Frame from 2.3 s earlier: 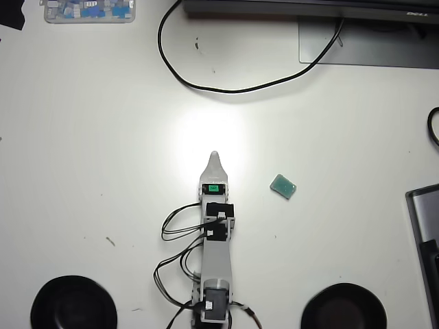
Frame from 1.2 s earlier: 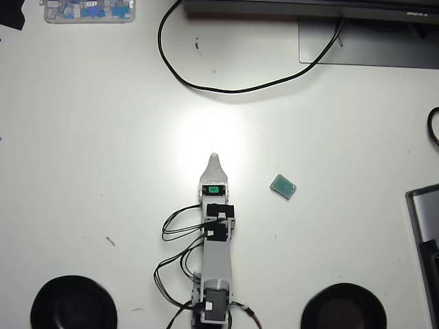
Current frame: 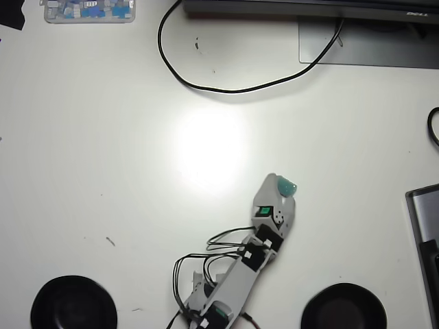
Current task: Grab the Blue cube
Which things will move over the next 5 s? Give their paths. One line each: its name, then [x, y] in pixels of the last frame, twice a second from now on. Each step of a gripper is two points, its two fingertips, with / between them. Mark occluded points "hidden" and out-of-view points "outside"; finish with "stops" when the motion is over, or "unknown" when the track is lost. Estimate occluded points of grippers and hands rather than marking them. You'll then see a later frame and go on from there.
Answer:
blue-green cube: [283, 186] [283, 186] [284, 186] [284, 186] [290, 190] [259, 170] [195, 162] [130, 182] [86, 233] [68, 297] [68, 319]
grey robot gripper: [272, 174]/[293, 197] [273, 172]/[297, 194] [274, 170]/[301, 191] [275, 170]/[303, 189] [283, 174]/[305, 191] [248, 157]/[272, 167] [180, 154]/[206, 154] [114, 182]/[138, 170] [72, 241]/[87, 217] [59, 310]/[62, 282] [61, 328]/[60, 307]

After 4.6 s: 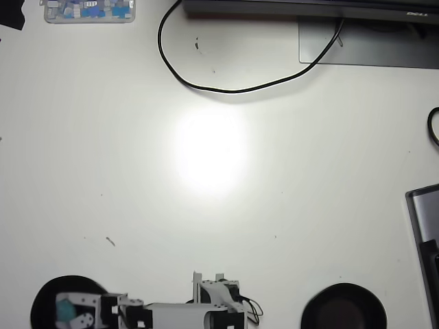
blue-green cube: [65, 310] [69, 321] [71, 308] stops
grey robot gripper: [58, 324]/[58, 296] [62, 328]/[60, 309] [60, 328]/[60, 306] [51, 295]/[65, 259] [97, 243]/[112, 224] [144, 191]/[159, 190] [189, 152]/[200, 161] [222, 159]/[223, 162] [230, 161]/[230, 164] [227, 160]/[227, 164] [225, 160]/[225, 164]

